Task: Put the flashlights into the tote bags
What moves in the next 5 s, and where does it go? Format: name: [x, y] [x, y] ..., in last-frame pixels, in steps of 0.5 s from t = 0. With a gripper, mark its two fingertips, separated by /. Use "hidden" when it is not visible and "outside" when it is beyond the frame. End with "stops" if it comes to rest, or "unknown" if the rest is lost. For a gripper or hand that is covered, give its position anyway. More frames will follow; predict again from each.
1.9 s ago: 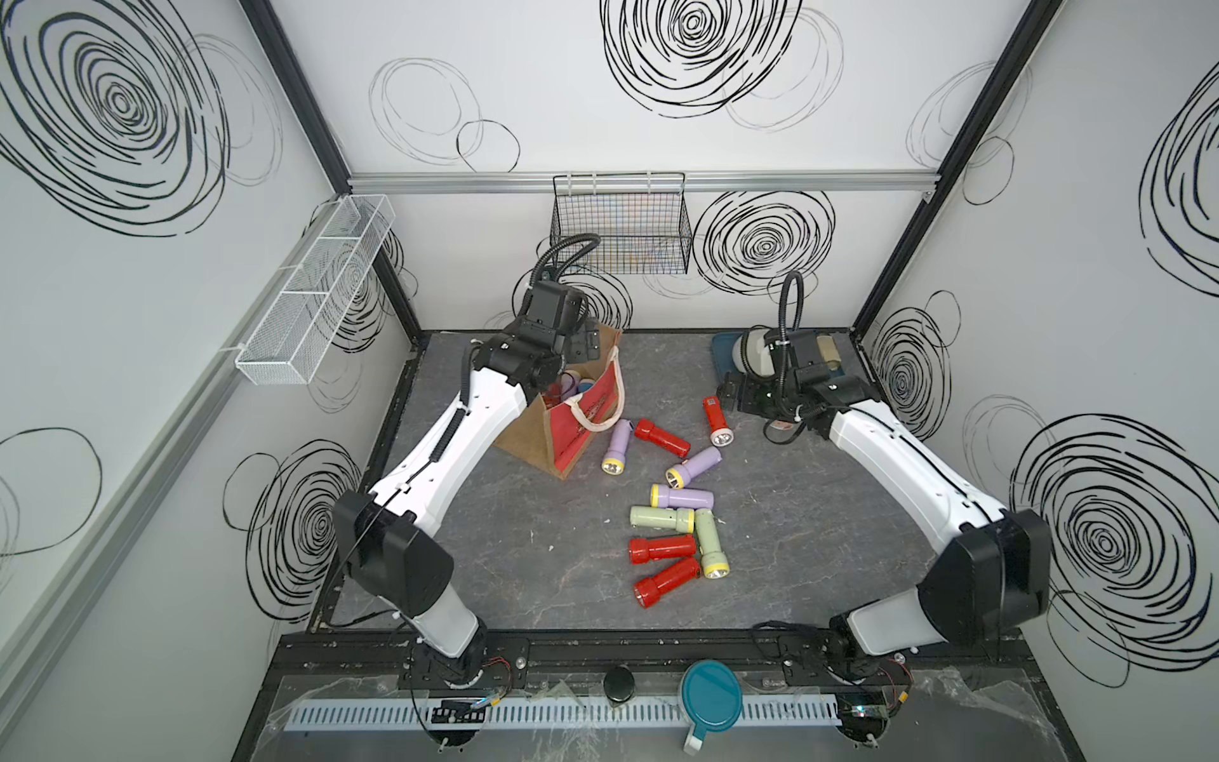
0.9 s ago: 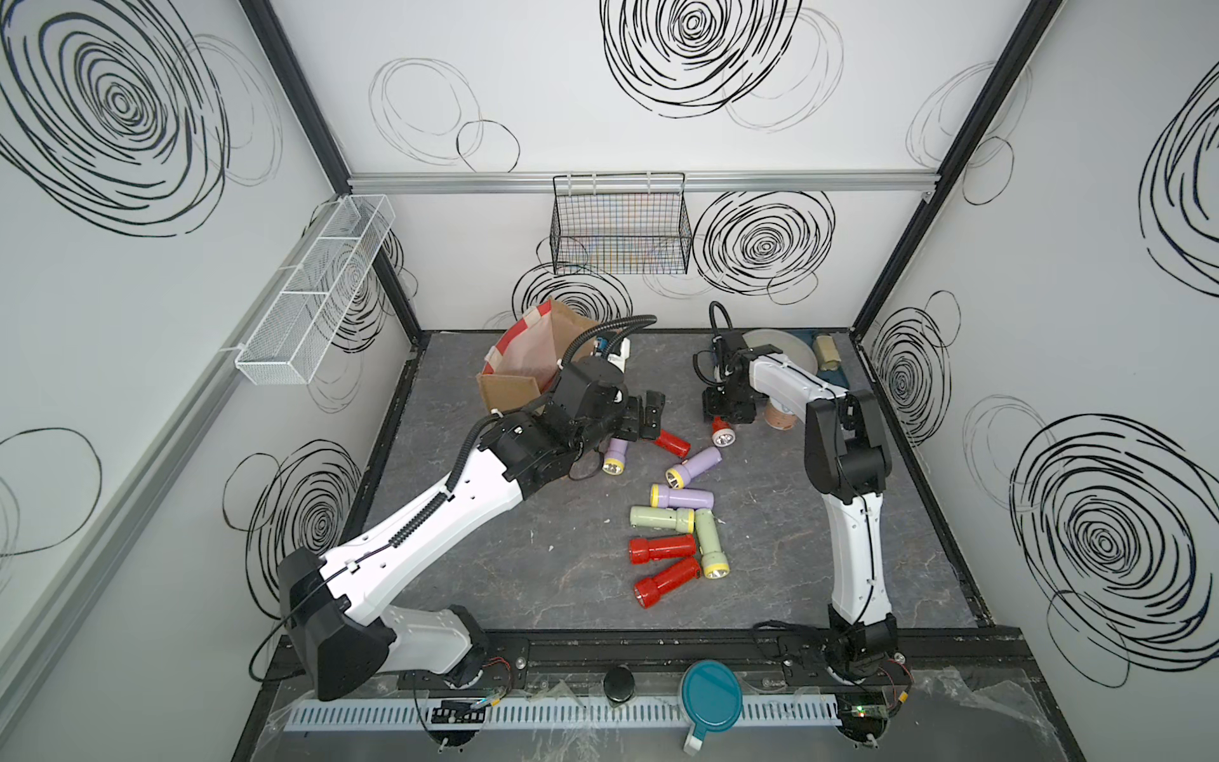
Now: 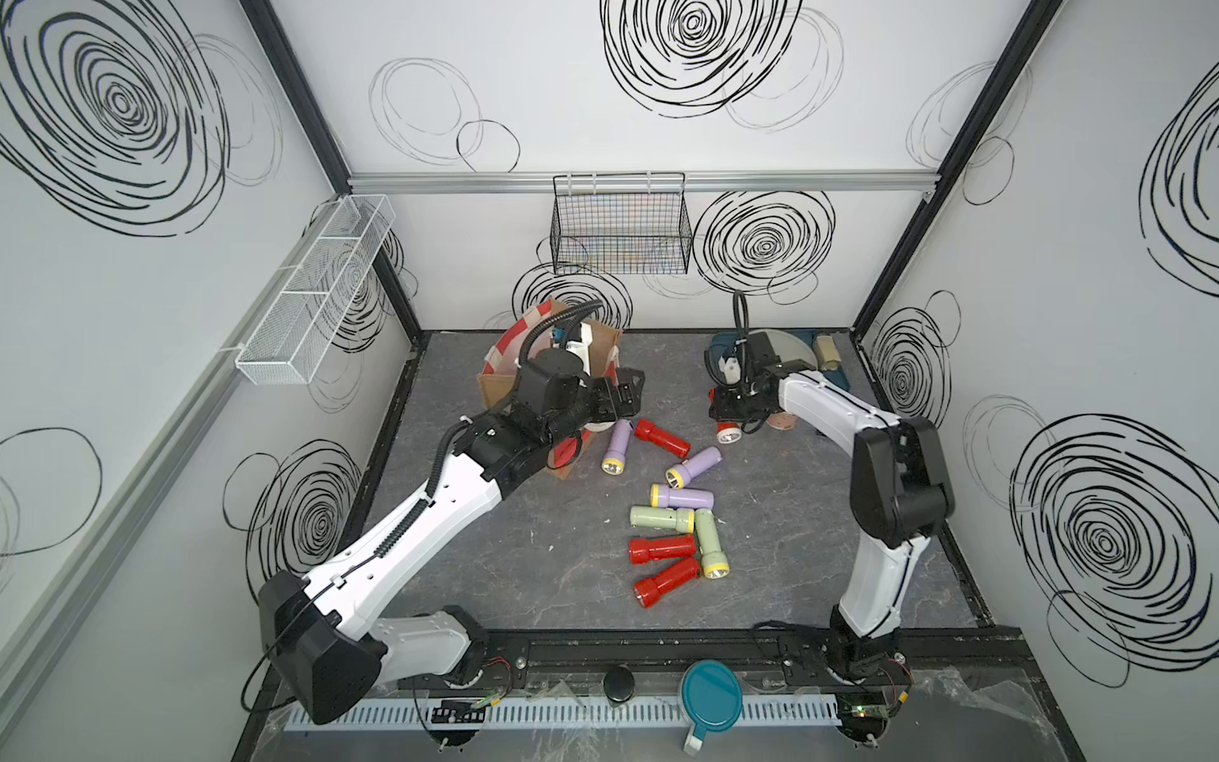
red flashlight with white rim: [724, 415] [686, 381] [671, 391] [666, 391] [659, 387] [617, 356] [575, 350] [567, 384] [563, 392] stops
left gripper: [638, 408]/[642, 371] [646, 379]/[659, 343] [675, 388]/[682, 353] [668, 386]/[675, 355] [658, 380]/[664, 355] [611, 351]/[619, 335] [568, 347]/[580, 338] [561, 378]/[577, 375] [558, 384]/[578, 381] [581, 357]/[599, 347] [627, 408]/[638, 380]
right gripper: [712, 413]/[731, 411] [670, 381]/[689, 402] [666, 395]/[679, 412] [661, 397]/[674, 415] [652, 391]/[669, 421] [636, 393]/[662, 424] [655, 391]/[675, 422] [685, 389]/[695, 417] [696, 393]/[704, 420] [709, 440]/[715, 467] [705, 491]/[721, 505]

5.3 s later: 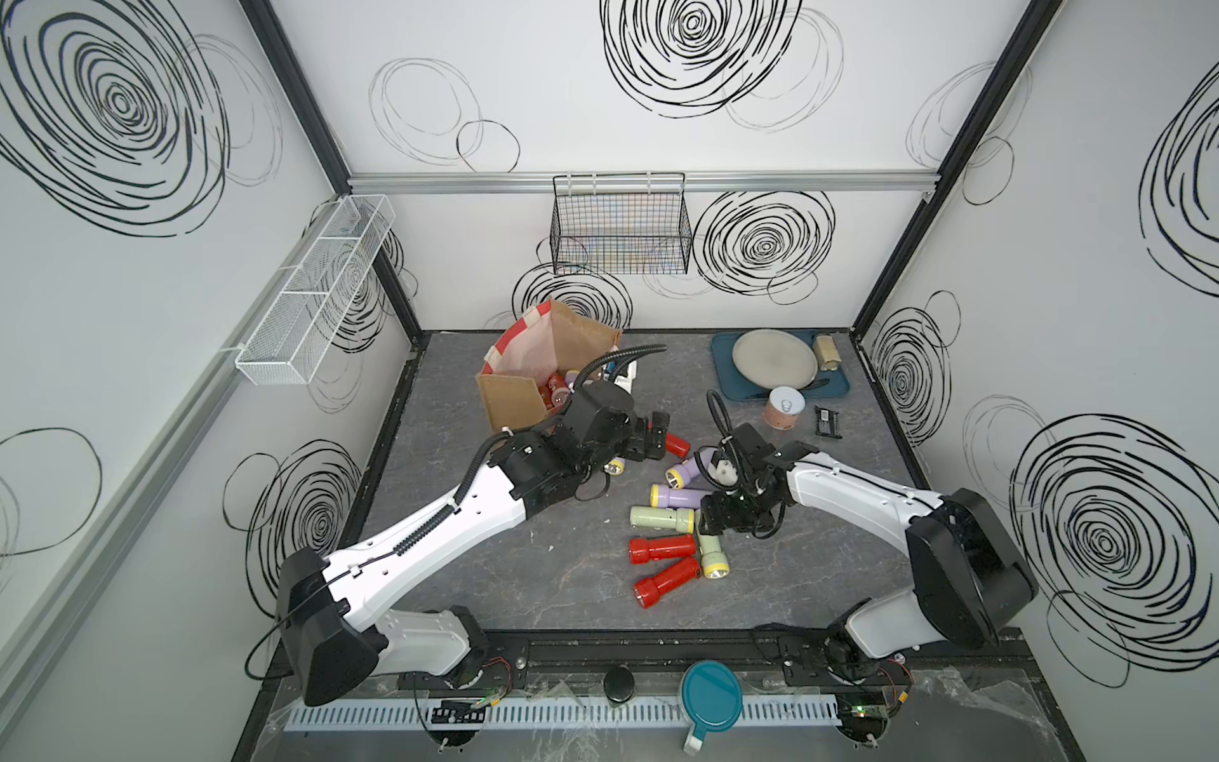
pale green flashlight: [710, 545] [714, 543] [718, 541] [723, 488] [709, 439] [698, 419] [694, 418] [675, 404] [617, 360] [580, 335] [576, 354]
left gripper: [661, 455]/[667, 413] [665, 451]/[670, 410] [667, 450]/[672, 410] [668, 443]/[676, 404] [689, 436]/[698, 400] [698, 427]/[708, 395] [696, 417]/[704, 391] [676, 398]/[684, 377] [612, 356]/[623, 338] [573, 334]/[586, 325] [570, 351]/[585, 345]
right gripper: [699, 524]/[724, 528] [703, 533]/[724, 533] [707, 533]/[726, 531] [710, 487]/[731, 502] [698, 444]/[718, 460] [690, 426]/[709, 443] [686, 423]/[704, 442] [676, 414]/[698, 443] [662, 403]/[690, 439] stops

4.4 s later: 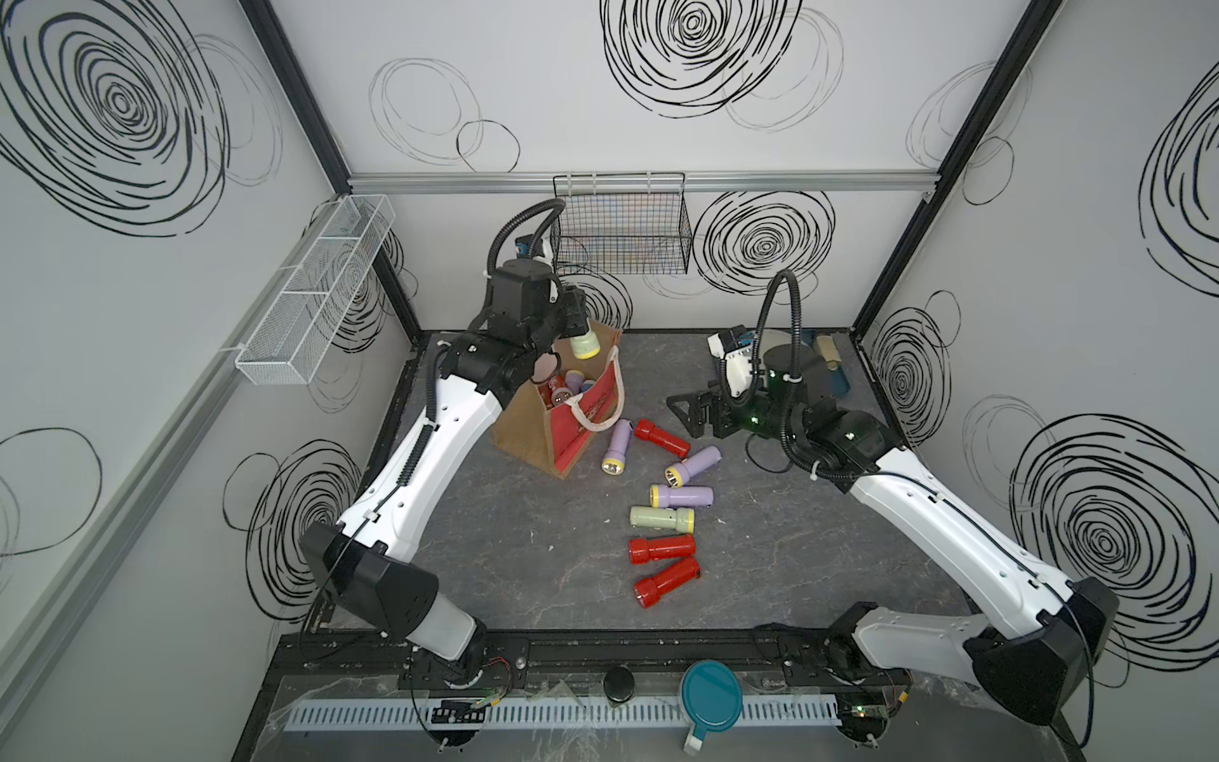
pale green flashlight: [581, 330] [577, 349] [573, 368] [572, 381] hidden hidden hidden hidden hidden hidden hidden
red flashlight: [661, 438] [661, 438] [661, 438] [661, 438] [661, 438] [661, 438] [663, 438] [668, 436] [663, 414] [656, 390] [649, 388]
left gripper: [573, 330]/[587, 320] [571, 347]/[585, 340] [568, 364]/[584, 360] [565, 373]/[585, 370] [593, 376]/[606, 353] [622, 409]/[625, 371] [633, 442]/[639, 403] [625, 437]/[629, 399] [633, 422]/[640, 386] [642, 407]/[653, 372] [650, 398]/[660, 367]
right gripper: [667, 400]/[691, 434] [669, 401]/[691, 434] [671, 401]/[690, 433] [673, 402]/[690, 432] [674, 396]/[685, 423] [669, 402]/[675, 427] [665, 427]/[660, 448] [672, 429]/[664, 448] [662, 416]/[666, 434] [650, 403]/[666, 420] [640, 406]/[659, 420]

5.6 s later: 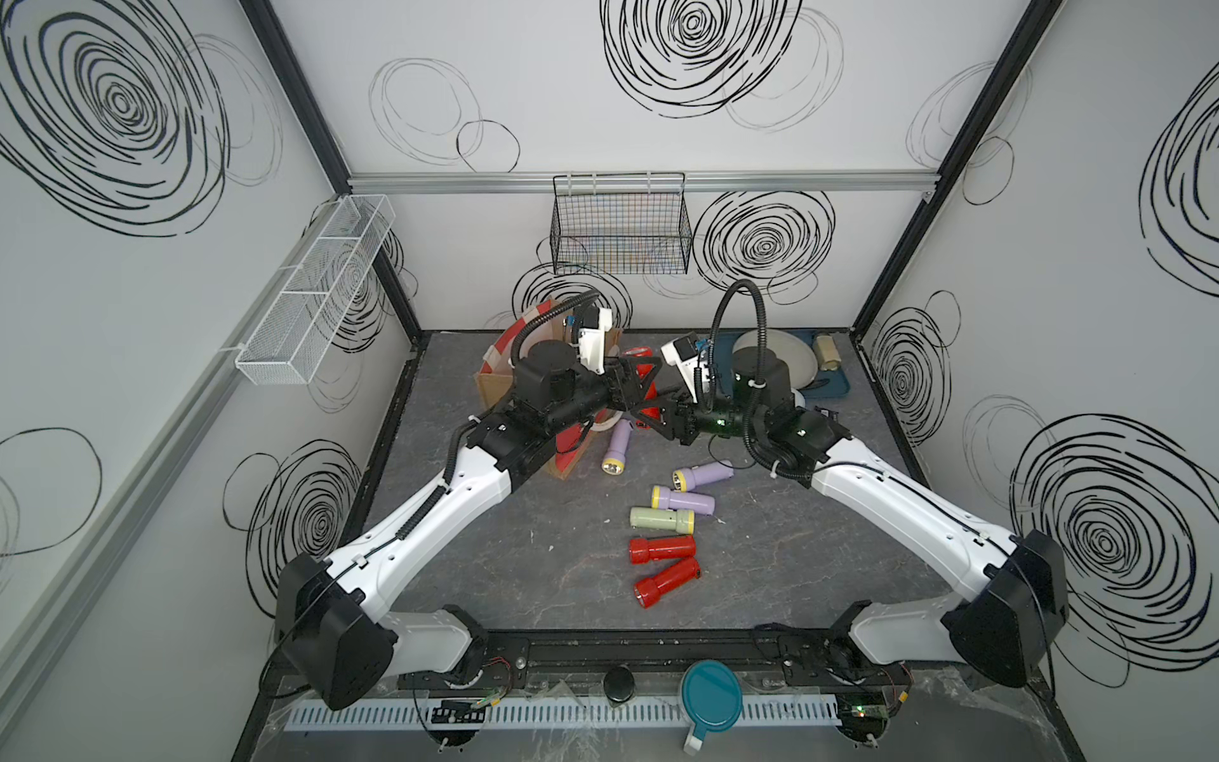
red flashlight: [646, 389] [609, 365] [562, 348] [563, 374] stops
purple flashlight: [617, 448] [617, 448] [617, 448] [617, 448] [617, 448] [617, 448] [617, 448] [617, 448] [618, 448] [626, 448] [650, 448]
left gripper: [649, 387]/[659, 364] [612, 363]/[623, 346] [557, 345]/[571, 337] [558, 368]/[574, 364] [560, 370]/[578, 366] [562, 358]/[582, 352] [571, 363]/[588, 350] [588, 394]/[595, 368] [602, 422]/[600, 384] stops
right gripper: [636, 406]/[655, 423] [626, 396]/[656, 427] [661, 376]/[683, 409] [684, 377]/[698, 407] [691, 382]/[702, 409] [688, 390]/[696, 415] [672, 403]/[682, 424] [637, 425]/[653, 437] [608, 445]/[629, 448] [615, 451]/[636, 453] [640, 456]/[661, 460]

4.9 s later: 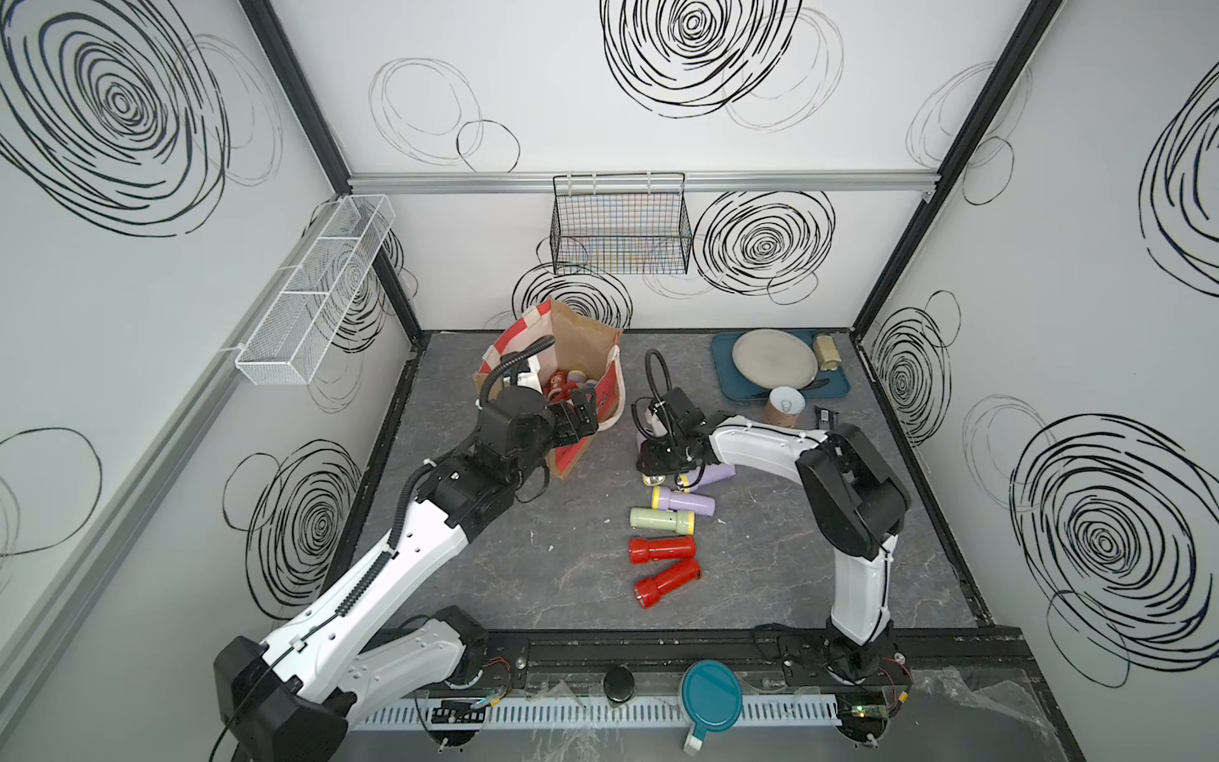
purple flashlight: [648, 453] [665, 413] [661, 384] [647, 383] [635, 374] [583, 351] [580, 378] [578, 389] hidden hidden hidden
left gripper: [594, 429]/[592, 387] [621, 419]/[627, 383] [659, 405]/[669, 373] [656, 397]/[667, 370] [640, 383]/[650, 361] [579, 354]/[593, 344] [574, 376]/[589, 372] [571, 384]/[594, 381] [597, 380]/[609, 356] [641, 427]/[644, 387] [651, 438]/[655, 396]
right gripper: [638, 461]/[659, 463] [655, 423]/[674, 438] [656, 399]/[675, 420] [645, 404]/[667, 428] [634, 408]/[662, 441] [648, 400]/[672, 435] [696, 403]/[708, 429] [713, 418]/[712, 442] [707, 444]/[731, 469] [700, 458]/[732, 482] [697, 459]/[725, 475]

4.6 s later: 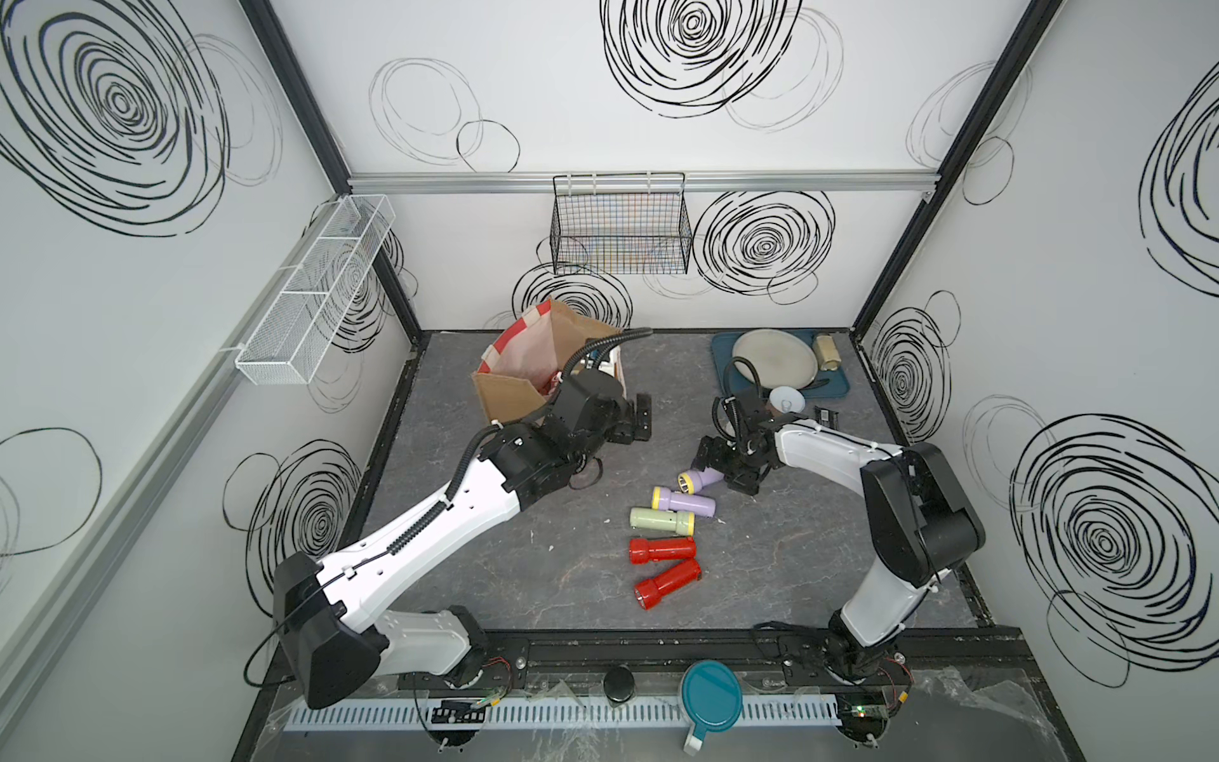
purple flashlight: [709, 474] [707, 471] [706, 467] [702, 448] [695, 406] [681, 390] [670, 378] [649, 373] [602, 354] [569, 358] [562, 376]
left gripper: [648, 438]/[649, 396] [652, 437]/[655, 396] [656, 437]/[661, 395] [660, 428]/[666, 387] [661, 406]/[670, 368] [685, 389]/[695, 354] [676, 379]/[685, 351] [651, 366]/[659, 348] [598, 350]/[609, 339] [561, 354]/[577, 347] [555, 371]/[574, 367]
right gripper: [699, 459]/[729, 482] [697, 459]/[724, 474] [695, 459]/[719, 466] [690, 444]/[712, 451] [682, 406]/[703, 427] [675, 395]/[693, 415] [665, 385]/[685, 410] [657, 389]/[682, 420] [652, 396]/[679, 428] [659, 408]/[682, 438] [668, 433]/[684, 458]

